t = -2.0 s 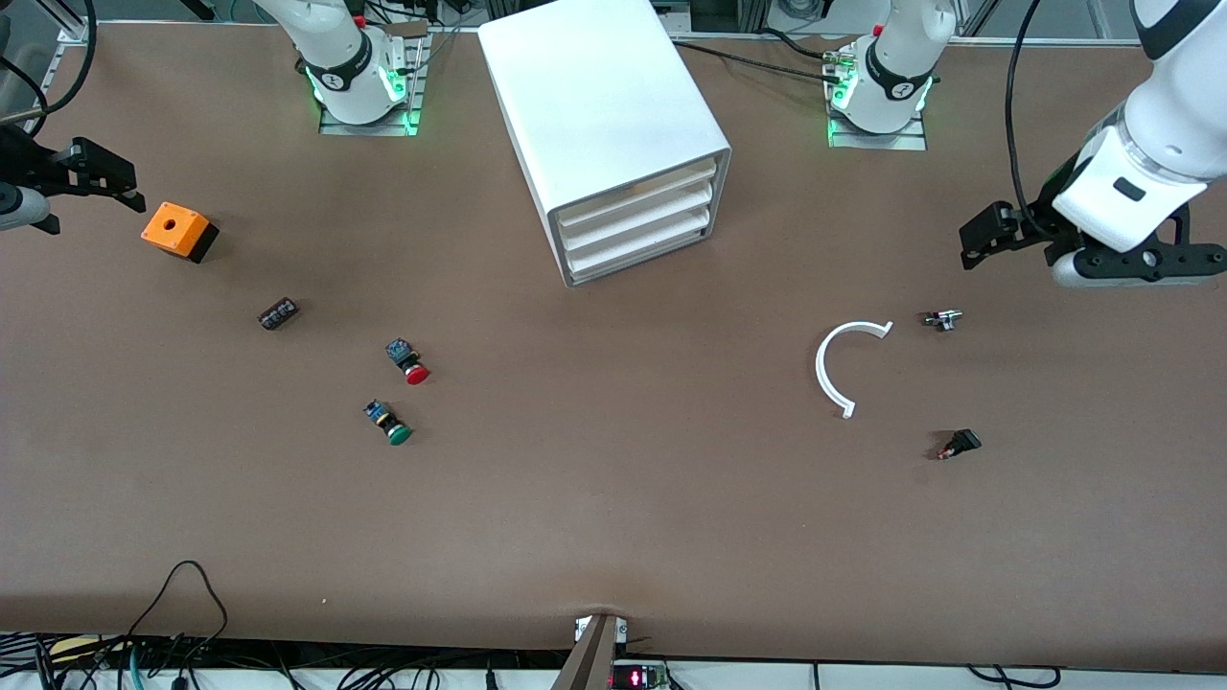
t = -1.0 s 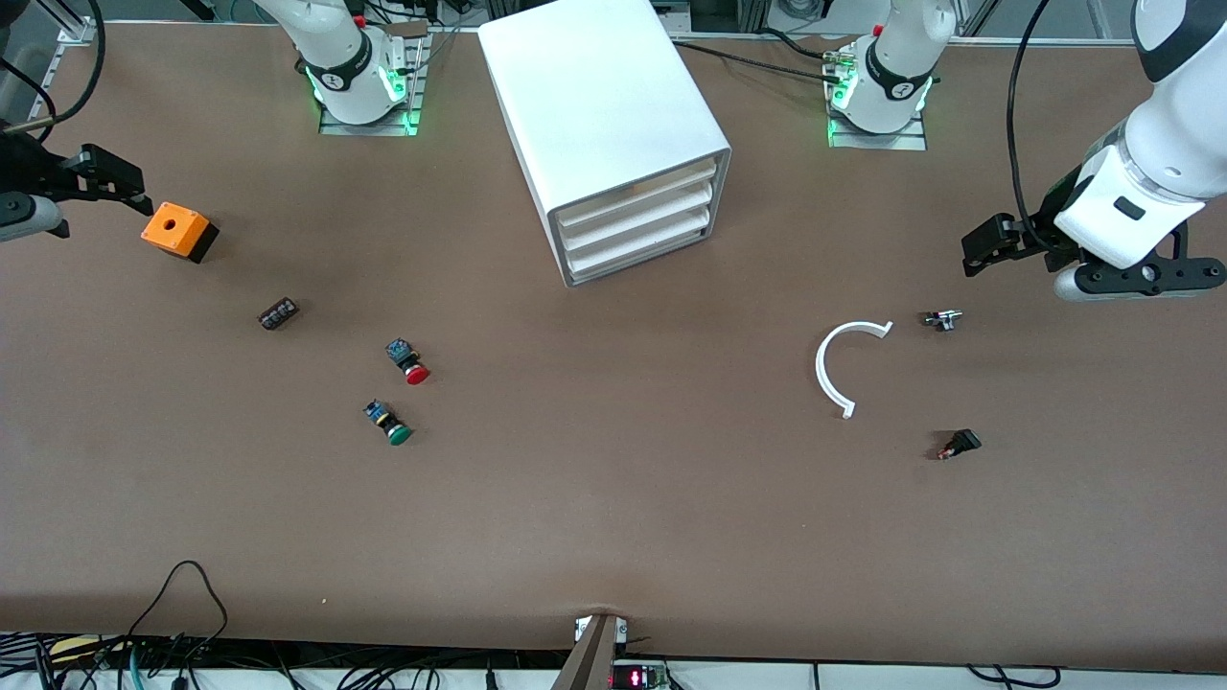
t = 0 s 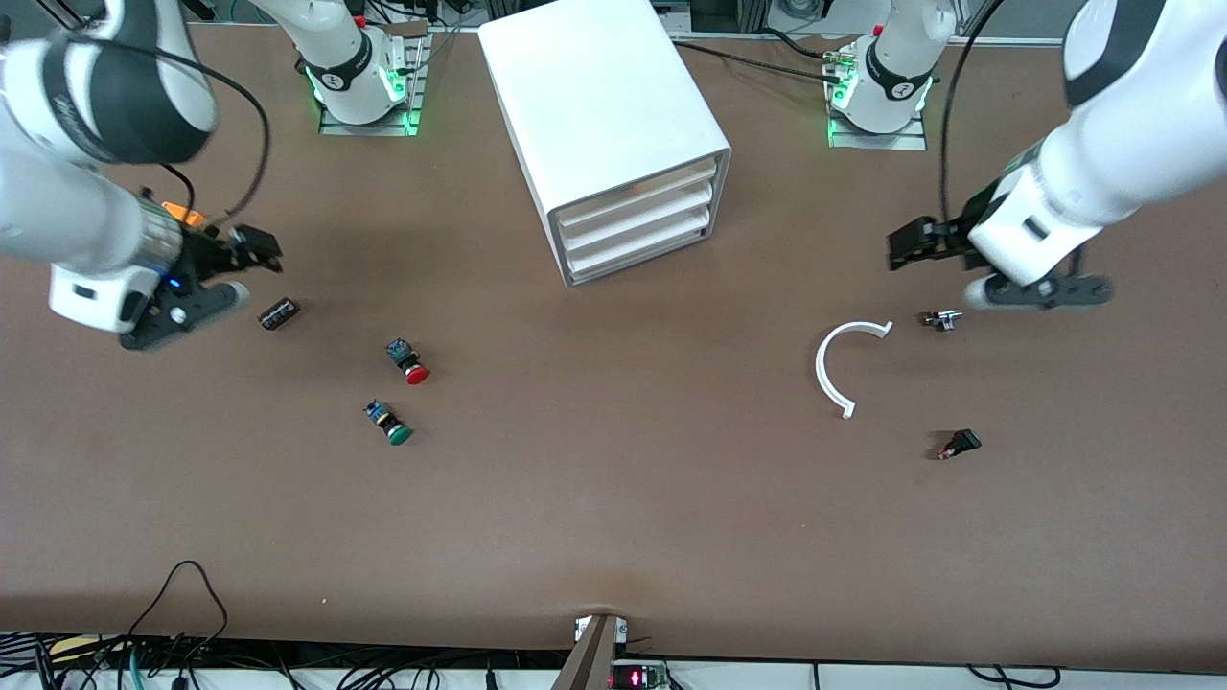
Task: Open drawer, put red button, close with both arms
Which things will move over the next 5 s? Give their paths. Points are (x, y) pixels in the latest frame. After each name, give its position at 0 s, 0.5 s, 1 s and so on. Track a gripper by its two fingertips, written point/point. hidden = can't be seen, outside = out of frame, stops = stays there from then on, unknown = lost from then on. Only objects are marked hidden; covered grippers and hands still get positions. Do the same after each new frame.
white drawer: (606, 148) (606, 148) (606, 148) (606, 148) (606, 148) (606, 148) (606, 148) (606, 148) (606, 148) (618, 173) (630, 198)
robot's left gripper: (892, 263)/(961, 263) (765, 272)/(815, 278) (696, 269)/(731, 285) (676, 249)/(700, 269) (660, 221)/(679, 253) (651, 215)/(660, 247) (643, 209)/(646, 223) (643, 212)/(644, 218) (645, 216)/(646, 220) (655, 236)/(656, 240) (671, 264)/(672, 268)
robot's right gripper: (209, 294)/(271, 266) (280, 353)/(335, 323) (327, 375)/(368, 338) (338, 395)/(377, 357) (367, 406)/(405, 369) (382, 387)/(418, 348) (382, 380)/(418, 344) (376, 378)/(414, 344) (377, 378)/(415, 346) (391, 375)/(408, 358) (392, 377)/(407, 361)

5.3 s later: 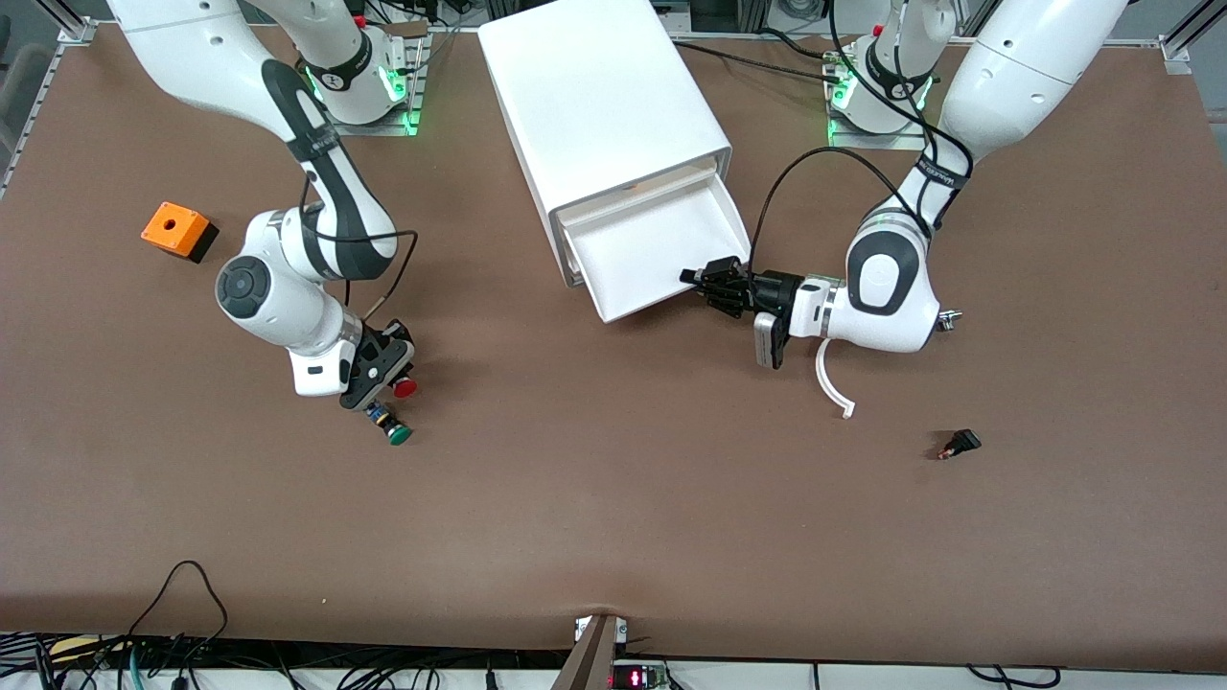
red push button: (397, 374) (410, 368) (454, 348) (540, 303) (610, 255) (637, 263) (642, 270) stops
robot's left gripper: (679, 278)/(681, 282) (687, 285)/(691, 305) (728, 279)/(741, 311) (767, 283)/(790, 311) (813, 286)/(855, 309) (827, 294)/(888, 302) (864, 318)/(930, 319) (872, 353)/(939, 336) (860, 363)/(924, 344) (857, 362)/(922, 344) (787, 339)/(852, 329)
robot's right gripper: (389, 382)/(405, 366) (377, 392)/(393, 371) (442, 365)/(455, 340) (535, 319)/(538, 294) (605, 273)/(603, 250) (634, 278)/(631, 256) (641, 284)/(637, 263) (648, 290)/(644, 269) (650, 296)/(649, 262) (636, 307)/(647, 257) (567, 321)/(612, 279)

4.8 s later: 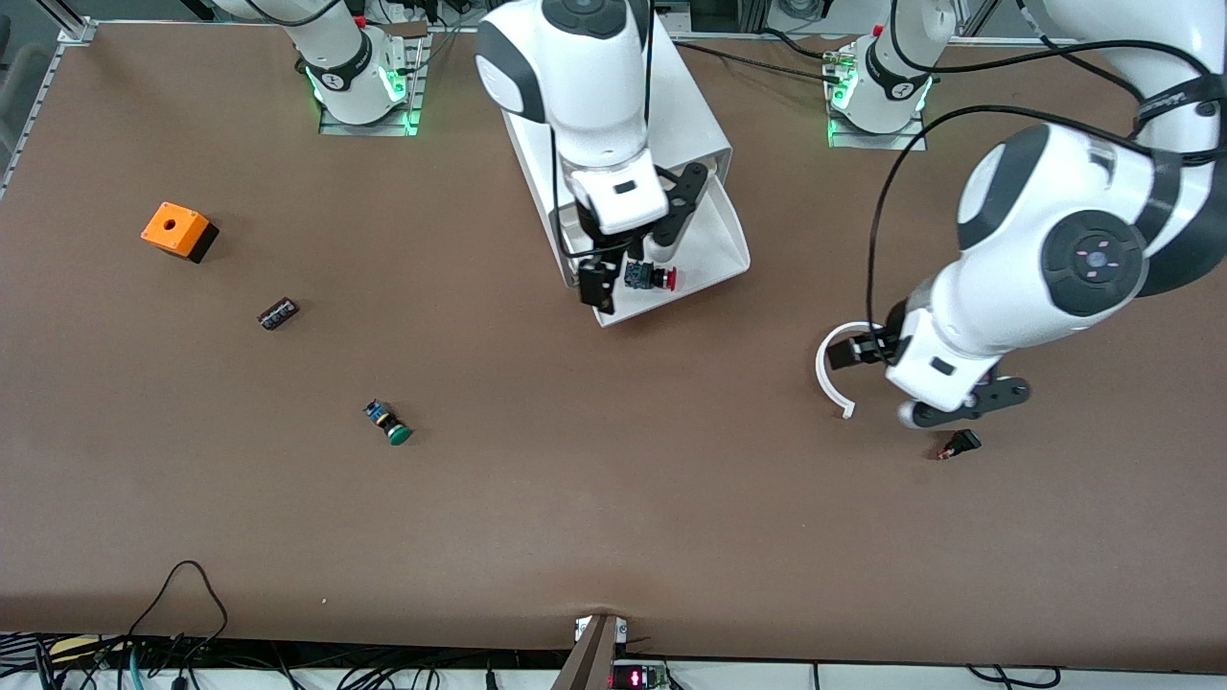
red push button: (650, 276) (650, 276) (650, 276) (650, 276) (650, 276) (649, 274) (636, 252) (627, 232) (622, 220) (618, 212) (617, 211)
white drawer: (638, 217) (638, 217) (638, 217) (638, 217) (638, 217) (637, 214) (625, 190) (615, 169) (610, 157) stops
robot's left gripper: (840, 359)/(904, 343) (744, 325)/(807, 319) (729, 345)/(787, 338) (677, 338)/(729, 330) (666, 331)/(717, 319) (654, 315)/(704, 301) (641, 296)/(690, 281) (631, 264)/(679, 249) (628, 251)/(676, 236) (626, 244)/(674, 229) (623, 240)/(671, 225)
robot's right gripper: (607, 312)/(634, 262) (528, 323)/(586, 293) (419, 363)/(487, 350) (294, 373)/(365, 373) (181, 363)/(252, 368) (135, 345)/(208, 344) (63, 313)/(146, 295) (30, 304)/(114, 286) (41, 305)/(124, 287) (37, 297)/(118, 280) (40, 288)/(120, 267)

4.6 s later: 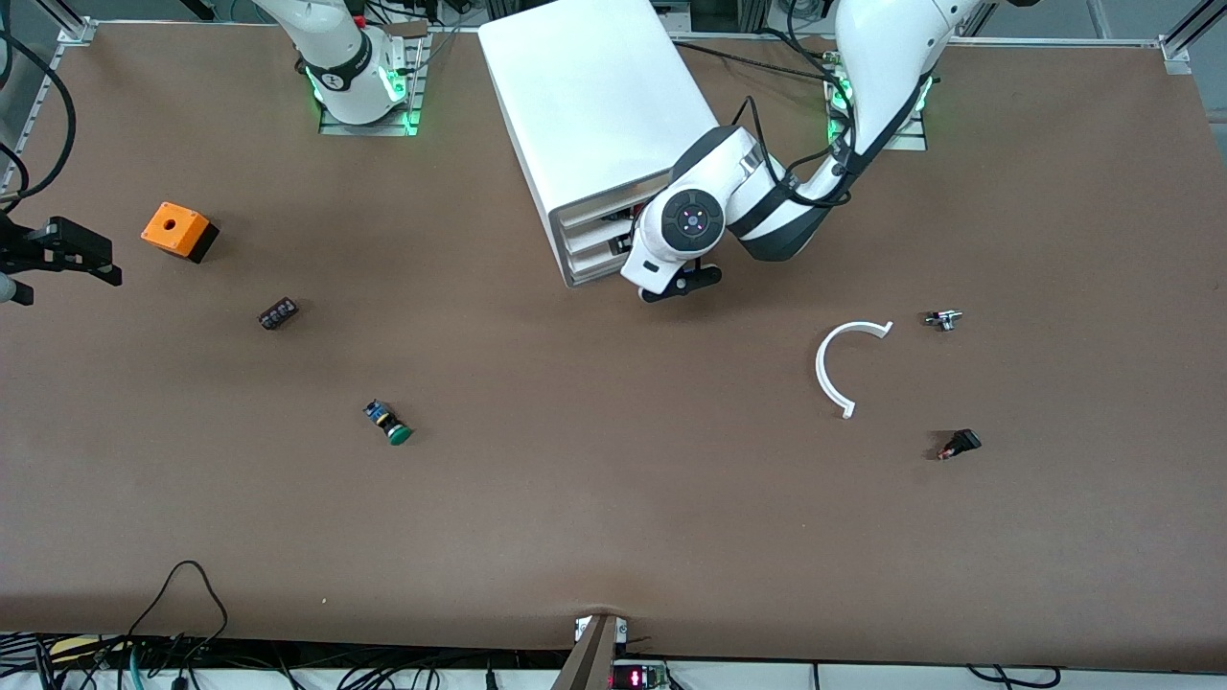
robot's left gripper: (625, 242)/(673, 228) (623, 240)/(672, 225) (662, 249)/(718, 239) (757, 266)/(822, 266) (844, 274)/(914, 281) (922, 265)/(996, 278) (975, 275)/(1051, 287) (998, 247)/(1076, 257) (1007, 245)/(1083, 247) (1017, 240)/(1094, 238) (1018, 239)/(1095, 237)
robot's right gripper: (34, 296)/(116, 279) (37, 286)/(117, 265) (33, 250)/(113, 230) (42, 234)/(121, 214) (62, 231)/(138, 209) stops

